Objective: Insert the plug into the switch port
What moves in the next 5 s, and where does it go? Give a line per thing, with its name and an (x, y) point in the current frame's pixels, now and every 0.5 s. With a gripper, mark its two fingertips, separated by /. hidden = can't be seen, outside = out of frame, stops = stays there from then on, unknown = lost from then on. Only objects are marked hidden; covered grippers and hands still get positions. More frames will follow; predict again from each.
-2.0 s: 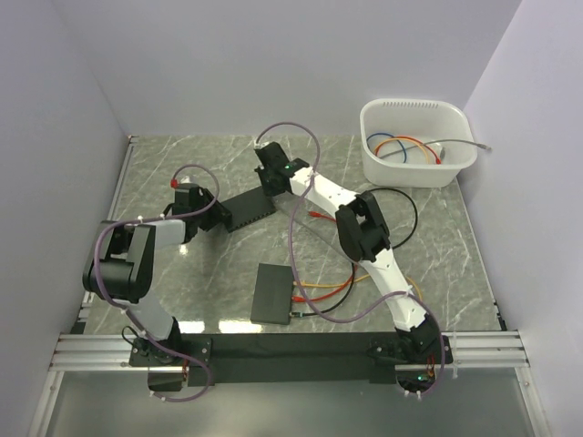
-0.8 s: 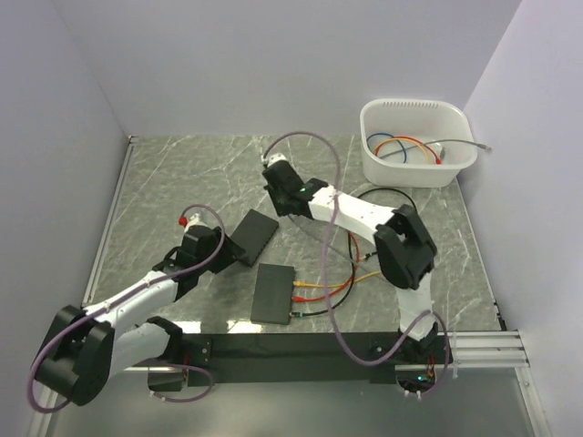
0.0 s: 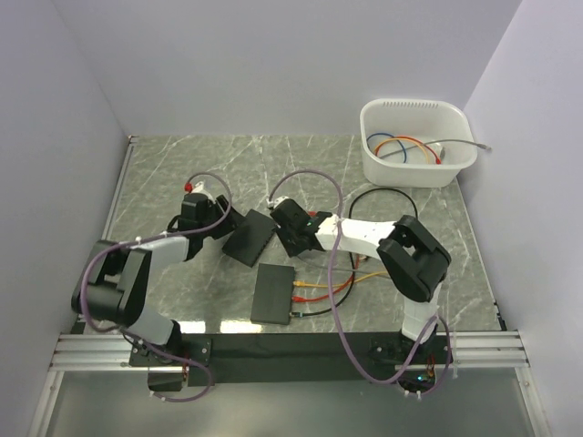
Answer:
black network switch: (250, 238) (250, 238) (250, 238) (253, 239) (259, 243) (259, 243) (258, 242) (255, 231) (255, 222) stops
grey network cable: (356, 271) (351, 270) (349, 269) (350, 270) (357, 271) (357, 271) (358, 271) (354, 266) (348, 259) (352, 267) (353, 269)
robot's left gripper: (233, 225)/(245, 219) (242, 222)/(253, 217) (243, 223)/(254, 219) (248, 222)/(259, 219) (258, 225)/(269, 224) (258, 224)/(269, 224) (258, 225)/(271, 223) (255, 215)/(268, 213) (259, 210)/(272, 209) (274, 215)/(286, 214) (254, 205)/(267, 202)
robot's right gripper: (291, 250)/(291, 250) (279, 249)/(279, 249) (279, 248)/(279, 248) (281, 248)/(281, 248) (286, 254)/(286, 254) (286, 254)/(286, 254) (285, 255)/(285, 255) (274, 240)/(274, 240) (258, 229)/(258, 229) (277, 242)/(277, 242) (279, 239)/(279, 239)

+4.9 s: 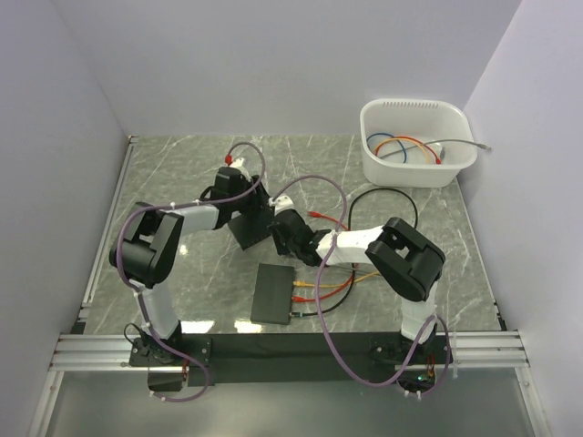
black network switch: (256, 225) (256, 224) (257, 222) (273, 224) (287, 230) (290, 238) (286, 242) (284, 244) (280, 244) (275, 244) (274, 244)
grey network cable: (353, 269) (353, 269) (348, 264) (359, 263) (373, 267) (380, 271) (380, 269) (379, 269) (375, 267) (371, 266) (370, 266)
robot's left gripper: (260, 206)/(272, 203) (251, 208)/(263, 204) (251, 209)/(263, 205) (260, 217)/(272, 213) (272, 225)/(285, 221) (276, 235)/(289, 231) (273, 239)/(286, 234) (267, 243)/(282, 238) (262, 242)/(276, 235) stops
robot's right gripper: (279, 240)/(279, 240) (279, 238)/(279, 238) (282, 234)/(282, 234) (299, 227)/(299, 227) (312, 230)/(312, 230) (318, 238)/(318, 238) (315, 244)/(315, 244) (311, 244)/(311, 244) (305, 243)/(305, 243) (302, 243)/(302, 243) (297, 245)/(308, 237)

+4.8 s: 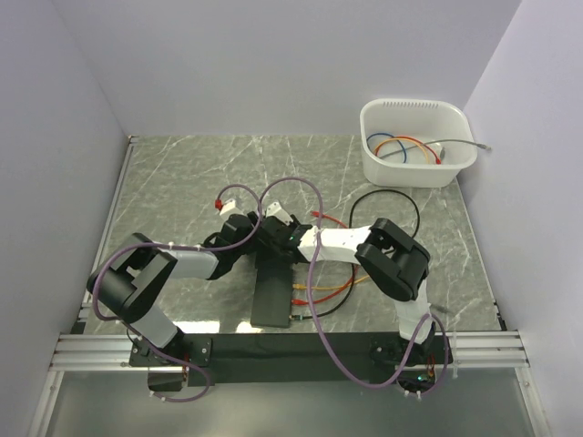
robot's left gripper: (258, 241)/(272, 235) (249, 245)/(267, 236) (228, 241)/(251, 231) (198, 243)/(222, 231) (167, 238)/(194, 222) (156, 239)/(181, 223) (160, 239)/(185, 224) stops
robot's right gripper: (298, 244)/(306, 238) (289, 244)/(302, 236) (302, 240)/(322, 231) (318, 276)/(336, 267) (356, 294)/(374, 288) (389, 295)/(407, 289) (401, 295)/(420, 289) (403, 294)/(422, 288) stops

